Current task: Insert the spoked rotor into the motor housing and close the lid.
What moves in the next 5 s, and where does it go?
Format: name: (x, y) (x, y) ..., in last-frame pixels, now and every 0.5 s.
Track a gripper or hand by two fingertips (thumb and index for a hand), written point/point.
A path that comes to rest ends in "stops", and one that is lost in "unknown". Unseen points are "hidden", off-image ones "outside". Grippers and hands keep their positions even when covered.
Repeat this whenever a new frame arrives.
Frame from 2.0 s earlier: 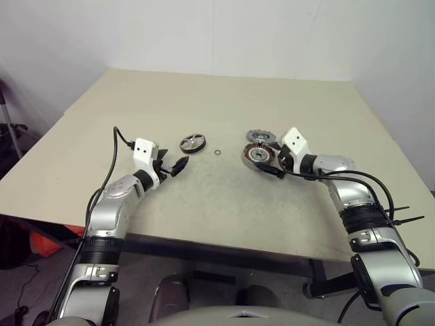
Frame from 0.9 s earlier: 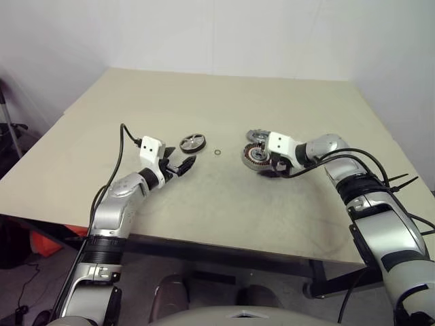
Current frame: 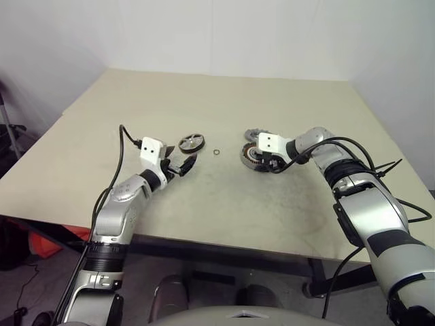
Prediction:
motor housing with copper coils: (257, 157) (268, 168) (267, 178) (268, 187) (269, 186) (270, 187) (273, 190) (273, 188) (271, 188) (271, 189) (275, 190)
gray housing lid: (258, 136) (258, 145) (260, 154) (262, 160) (262, 160) (264, 160) (267, 161) (267, 161) (266, 161) (266, 162) (270, 162)
small metal ring washer: (216, 152) (220, 152) (219, 153) (217, 153) (220, 153) (220, 153) hidden hidden hidden hidden (241, 153)
left gripper: (175, 146)/(197, 154) (175, 151)/(198, 159) (175, 152)/(197, 160) (175, 153)/(197, 162) (199, 151)/(220, 161) (206, 153)/(224, 162) (220, 149)/(239, 158) (217, 150)/(235, 158) (220, 151)/(231, 157) (224, 152)/(228, 155) (239, 151)/(241, 153)
right gripper: (254, 169)/(256, 156) (271, 182)/(269, 165) (270, 193)/(266, 173) (268, 202)/(262, 178) (242, 187)/(241, 164) (239, 177)/(242, 153) (235, 170)/(239, 149) (232, 153)/(240, 133) (234, 146)/(243, 128) (235, 137)/(247, 120) (235, 136)/(246, 120)

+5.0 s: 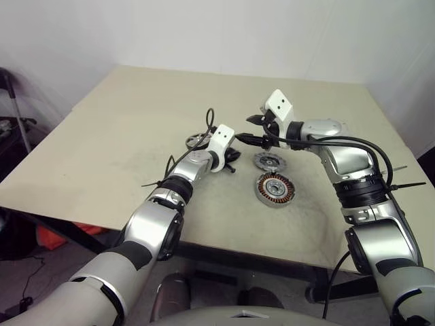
small metal ring washer: (241, 153) (267, 166) (282, 179) (279, 187) (277, 188) (277, 188) (273, 186) stops
left gripper: (239, 151)/(241, 153) (266, 163)/(268, 166) (280, 177)/(282, 180) (278, 184)/(280, 188) (252, 164)/(258, 176) (218, 154)/(228, 162) (206, 145)/(217, 152) (200, 145)/(212, 151) (200, 145)/(213, 151) (203, 148)/(214, 153) (201, 151)/(212, 157)
right gripper: (235, 136)/(246, 120) (264, 114)/(278, 109) (265, 102)/(282, 96) (262, 96)/(282, 90) (271, 115)/(290, 103) (281, 147)/(297, 129) (273, 182)/(281, 162) (268, 191)/(275, 173) (268, 194)/(275, 177) (268, 185)/(273, 180) (268, 185)/(273, 180)

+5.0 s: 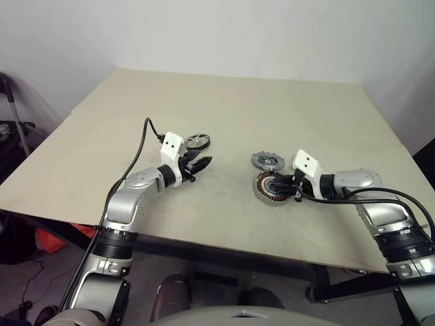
left gripper: (201, 151)/(212, 157) (202, 152)/(213, 158) (200, 157)/(211, 162) (198, 157)/(209, 163) (197, 158)/(208, 164) (197, 159)/(208, 165) (195, 159)/(207, 165) (194, 160)/(205, 166) (193, 160)/(205, 166) stops
right gripper: (268, 185)/(273, 180) (268, 187)/(273, 181) (270, 185)/(273, 181) (269, 187)/(278, 172) (268, 187)/(275, 174) (269, 184)/(275, 172) (270, 185)/(277, 173) (270, 185)/(273, 181) (268, 185)/(271, 181) (266, 188)/(271, 178) (265, 184)/(270, 175)

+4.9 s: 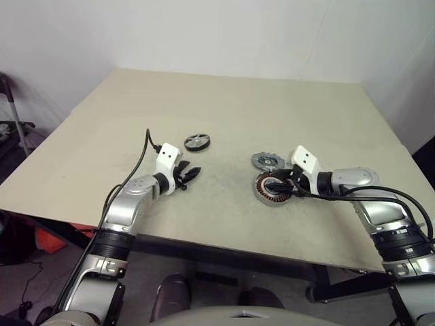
spoked rotor: (197, 143) (197, 143) (197, 143) (197, 143) (197, 143) (197, 143) (197, 143) (197, 143) (200, 142) (208, 140) (209, 138)
left gripper: (190, 162)/(202, 168) (190, 162)/(202, 168) (191, 163)/(202, 169) (190, 164)/(201, 170) (189, 164)/(200, 170) (187, 165)/(198, 170) (185, 165)/(196, 170) (182, 164)/(193, 169) (186, 157)/(195, 161) (203, 139)/(205, 141) (200, 139)/(203, 142)
right gripper: (264, 185)/(269, 174) (269, 181)/(271, 177) (270, 185)/(273, 182) (270, 185)/(273, 182) (269, 178)/(271, 175) (268, 186)/(270, 183) (270, 180)/(272, 177) (271, 177)/(273, 174) (268, 167)/(270, 164) (263, 159)/(265, 156) (265, 159)/(267, 156)

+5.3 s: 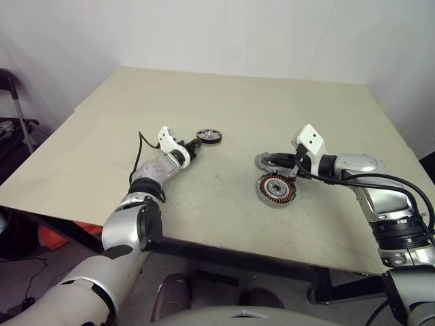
spoked rotor: (209, 137) (213, 137) (216, 137) (217, 136) (217, 136) (217, 136) (217, 135) (231, 133) (268, 142) (279, 157) (283, 174)
left gripper: (198, 139)/(202, 142) (203, 134)/(206, 138) (207, 134)/(210, 137) (211, 135)/(214, 139) (212, 136)/(215, 139) (212, 136)/(215, 139) (213, 137)/(215, 139) (221, 135)/(223, 139) (252, 142)/(253, 146) (263, 155)/(262, 159) (266, 169)/(265, 173)
right gripper: (266, 159)/(268, 156) (267, 156)/(270, 154) (267, 155)/(270, 152) (269, 159)/(271, 156) (273, 152)/(275, 149) (276, 145)/(279, 143) (278, 139)/(280, 136) (291, 134)/(294, 132) (328, 165)/(331, 163) (338, 173)/(341, 170) (341, 173)/(344, 170)

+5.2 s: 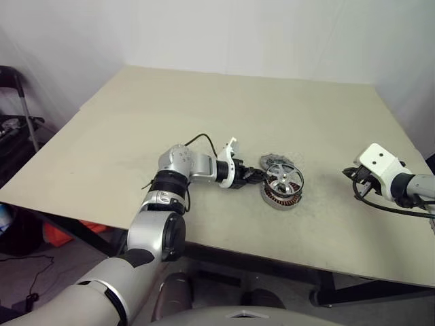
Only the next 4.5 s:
spoked rotor: (284, 180) (284, 186) (281, 190) (279, 189) (278, 188) stops
left gripper: (268, 175)/(266, 179) (270, 177)/(260, 184) (261, 172)/(251, 180) (237, 166)/(236, 172) (212, 160)/(221, 164) (202, 154)/(216, 158) (201, 155)/(215, 158) (197, 157)/(210, 161) stops
right gripper: (342, 173)/(345, 170) (338, 168)/(341, 165) (327, 168)/(330, 165) (308, 176)/(311, 173) (288, 183)/(291, 180) (301, 188)/(301, 183) (311, 193)/(303, 182) (295, 193)/(286, 183) stops
human hand: outside outside outside outside outside outside outside outside (329, 146)/(322, 146) (285, 157)/(280, 155)

